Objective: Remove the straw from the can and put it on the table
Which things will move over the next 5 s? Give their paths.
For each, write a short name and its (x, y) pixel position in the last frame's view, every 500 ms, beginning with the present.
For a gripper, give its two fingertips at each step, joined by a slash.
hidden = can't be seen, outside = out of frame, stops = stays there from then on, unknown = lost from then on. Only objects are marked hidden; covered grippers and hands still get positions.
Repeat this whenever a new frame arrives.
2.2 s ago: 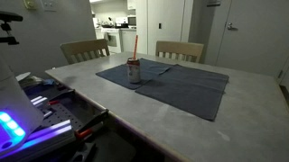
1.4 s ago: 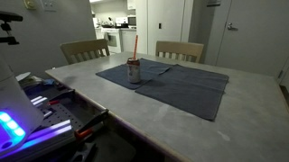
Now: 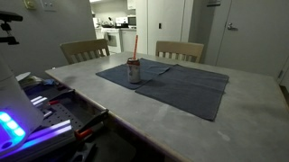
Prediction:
gripper: outside (130, 16)/(114, 19) (131, 31)/(117, 32) (132, 31)/(117, 31) (130, 31)/(116, 32) (132, 31)/(116, 32) (130, 36)/(112, 35) (133, 41)/(116, 40) (139, 40)/(123, 40) (140, 35)/(122, 36) (139, 36)/(121, 36)

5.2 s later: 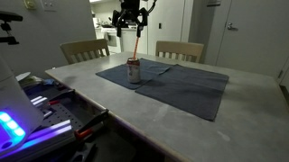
orange straw: (134, 58) (134, 58) (134, 58) (134, 58) (134, 58) (134, 58) (134, 58) (135, 55) (136, 47) (135, 40) (134, 33)
gripper: (139, 37)/(120, 37) (138, 43)/(120, 42) (139, 45)/(123, 43) (142, 47)/(127, 45) (144, 46)/(129, 45) (141, 48)/(132, 47) (137, 49)/(135, 49) (138, 47)/(136, 47) (138, 36)/(136, 37) (136, 27)/(135, 27) (134, 19)/(133, 19)

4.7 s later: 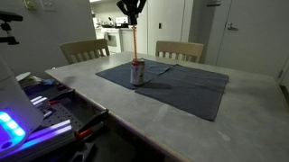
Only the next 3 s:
orange straw: (135, 37) (133, 31) (124, 37) (114, 43) (106, 50) (110, 60) (117, 71)
gripper: (136, 24)/(134, 25) (134, 16)/(132, 16) (124, 12)/(122, 13) (110, 22)/(109, 22) (108, 41)/(106, 41) (113, 48)/(110, 48) (122, 41)/(112, 41)

